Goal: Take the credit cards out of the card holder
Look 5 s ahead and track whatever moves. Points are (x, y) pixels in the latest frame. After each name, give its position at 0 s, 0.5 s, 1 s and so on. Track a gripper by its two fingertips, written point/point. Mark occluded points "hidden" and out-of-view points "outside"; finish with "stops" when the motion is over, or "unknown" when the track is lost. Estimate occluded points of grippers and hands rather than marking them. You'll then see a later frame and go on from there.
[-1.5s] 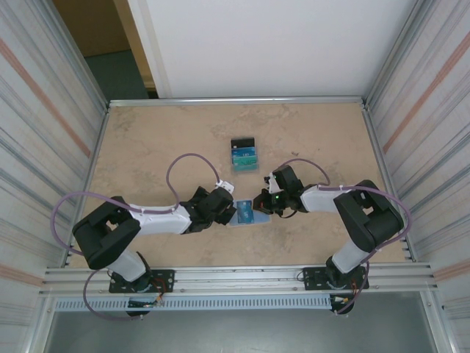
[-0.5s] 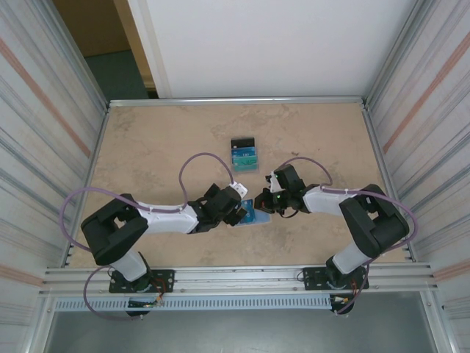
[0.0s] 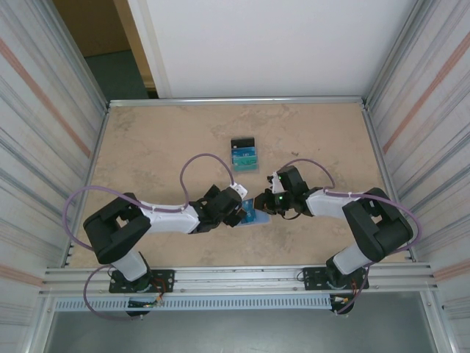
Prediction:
blue VIP credit card: (248, 211) (252, 208) (257, 205) (260, 200) (260, 191) (251, 192) (243, 197) (242, 199) (240, 196) (237, 183) (234, 170)
robot's left gripper: (222, 190)/(241, 207) (222, 190)/(241, 207) (221, 190)/(240, 207) (218, 187)/(238, 203) (206, 166)/(231, 180) (217, 167)/(235, 189) (234, 181)/(238, 200) (240, 200)/(240, 200) (237, 194)/(237, 194) (229, 179)/(229, 179) (229, 170)/(229, 170)
robot's right gripper: (253, 204)/(254, 205) (247, 208)/(248, 209) (254, 205)/(254, 205) (261, 198)/(261, 198) (264, 189)/(264, 189) (249, 190)/(249, 190) (246, 198)/(246, 197) (244, 203)/(245, 201) (254, 191)/(270, 174) (262, 175)/(280, 168) (249, 175)/(256, 166)

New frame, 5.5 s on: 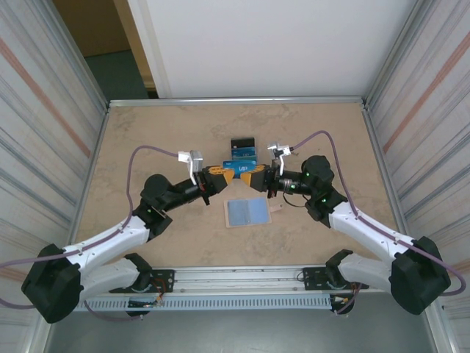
blue VIP credit card: (239, 169) (240, 172) (242, 185) (243, 186) (238, 165) (241, 156) (243, 147) (244, 146) stops
robot's left gripper: (233, 169)/(233, 169) (225, 165)/(232, 176) (232, 161)/(237, 179) (244, 184)/(244, 184) (236, 164)/(236, 164) (236, 143)/(236, 143) (243, 141)/(243, 141) (245, 143)/(245, 143) (246, 142)/(246, 142) (247, 134)/(247, 134) (247, 138)/(247, 138)
robot's right gripper: (241, 174)/(241, 173) (244, 177)/(244, 177) (247, 188)/(247, 188) (247, 190)/(247, 190) (247, 194)/(259, 174) (266, 171)/(288, 160) (272, 167)/(295, 161) (273, 169)/(296, 162) stops

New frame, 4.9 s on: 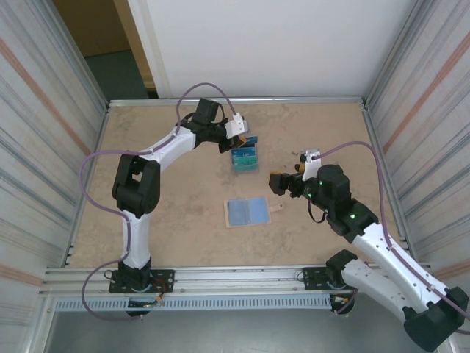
blue VIP credit card: (246, 142) (245, 149) (245, 149) stops
robot's left gripper: (247, 138)/(247, 138) (246, 145)/(246, 146) (247, 145)/(247, 145) (245, 144)/(246, 148) (244, 139)/(246, 146) (220, 136)/(234, 157) (188, 160)/(212, 171) (174, 170)/(200, 173) (166, 173)/(192, 173) stops
robot's right gripper: (272, 170)/(296, 165) (272, 170)/(296, 165) (273, 170)/(296, 165) (273, 170)/(296, 165) (270, 173)/(294, 170) (251, 184)/(276, 179) (240, 198)/(261, 193) (231, 206)/(250, 199) (229, 214)/(244, 208) (228, 217)/(243, 211) (230, 213)/(240, 210)

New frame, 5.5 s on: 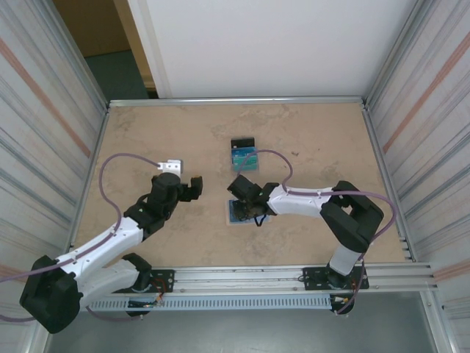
robot's left gripper: (170, 174)/(197, 175) (178, 171)/(205, 174) (189, 173)/(216, 180) (196, 178)/(222, 187) (203, 190)/(227, 199) (204, 196)/(228, 204) (204, 198)/(228, 207) stops
robot's right gripper: (238, 210)/(244, 209) (245, 206)/(252, 205) (257, 206)/(263, 205) (264, 204)/(271, 204) (255, 201)/(261, 202) (248, 202)/(254, 202) (244, 202)/(248, 203) (241, 204)/(244, 205) stops

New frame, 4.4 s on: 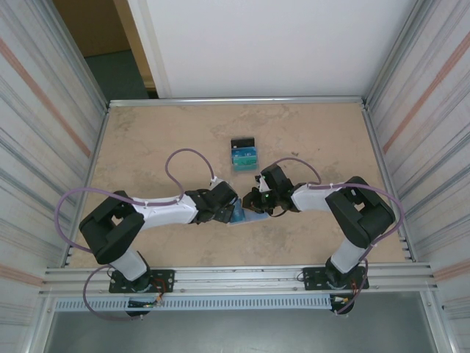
robot's left gripper: (203, 198)/(227, 207) (204, 198)/(227, 207) (203, 198)/(227, 208) (203, 198)/(226, 207) (203, 196)/(226, 206) (204, 193)/(227, 204) (205, 189)/(228, 200) stops
robot's right gripper: (242, 204)/(243, 205) (242, 205)/(243, 206) (242, 204)/(242, 205) (243, 205)/(243, 205) (247, 204)/(247, 205) (251, 206)/(251, 206) (254, 204)/(254, 204) (251, 201)/(252, 201) (245, 199)/(247, 201) stops

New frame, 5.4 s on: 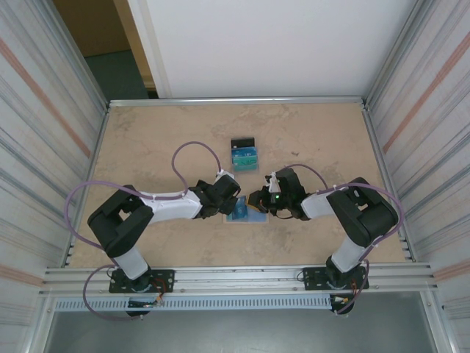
blue VIP credit card: (239, 208) (239, 208) (239, 208) (240, 208) (242, 207) (241, 207) (241, 207) (247, 207) (250, 204) (251, 200) (251, 197)
robot's left gripper: (207, 186)/(229, 197) (207, 186)/(229, 197) (209, 182)/(232, 193) (210, 188)/(233, 200) (210, 189)/(232, 201) (210, 189)/(232, 201) (210, 189)/(232, 201) (210, 189)/(232, 200) (207, 189)/(229, 200) (202, 175)/(228, 185) (223, 173)/(239, 193)
robot's right gripper: (246, 200)/(247, 201) (246, 201)/(246, 201) (246, 201)/(246, 201) (247, 202)/(247, 202) (249, 201)/(249, 201) (245, 199)/(246, 200) (245, 201)/(245, 202) (251, 202)/(251, 202) (259, 200)/(259, 200) (260, 193)/(260, 193) (254, 191)/(254, 191)

